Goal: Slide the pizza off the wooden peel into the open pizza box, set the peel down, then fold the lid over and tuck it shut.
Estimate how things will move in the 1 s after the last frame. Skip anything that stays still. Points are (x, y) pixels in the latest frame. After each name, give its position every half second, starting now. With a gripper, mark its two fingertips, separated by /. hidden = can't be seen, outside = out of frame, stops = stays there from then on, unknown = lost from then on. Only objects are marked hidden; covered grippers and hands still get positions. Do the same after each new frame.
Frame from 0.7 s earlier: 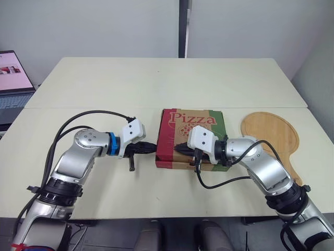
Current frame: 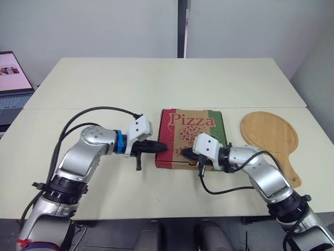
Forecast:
left gripper: (168, 146)/(167, 149) (174, 152)/(173, 154) (122, 150)/(121, 152)
right gripper: (180, 151)/(181, 153) (187, 151)/(188, 153) (248, 133)/(248, 135)

